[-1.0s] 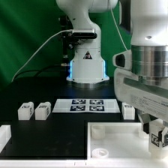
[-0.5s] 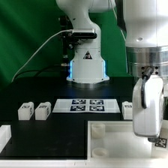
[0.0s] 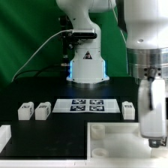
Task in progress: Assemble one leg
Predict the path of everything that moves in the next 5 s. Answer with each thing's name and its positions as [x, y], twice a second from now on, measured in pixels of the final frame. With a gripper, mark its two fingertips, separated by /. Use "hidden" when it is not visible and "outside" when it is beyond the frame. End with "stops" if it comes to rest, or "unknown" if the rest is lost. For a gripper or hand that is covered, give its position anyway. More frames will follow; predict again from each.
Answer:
white table leg with tags: [160, 138] [160, 138] [160, 138] [160, 138] [157, 138] [155, 138] [158, 138] [161, 138] stops
white square tabletop: [129, 143] [129, 143] [129, 143] [129, 143] [127, 143] [125, 144] [128, 143] [129, 142] stops
gripper: [155, 129]/[154, 140] [153, 126]/outside [145, 128]/outside [140, 129]/outside [147, 128]/outside [148, 127]/[166, 134] [162, 126]/[163, 137] [166, 126]/[164, 136] [164, 126]/[163, 137] [153, 122]/outside [144, 123]/outside

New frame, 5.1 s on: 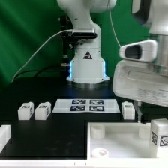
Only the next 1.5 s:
white table leg with tags: [160, 138] [160, 138] [157, 138] [152, 136]
white square tabletop: [129, 143] [129, 143] [126, 143] [122, 141]
gripper: [147, 124]/outside [143, 127]/outside [146, 128]/[166, 129] [145, 127]/[161, 131]

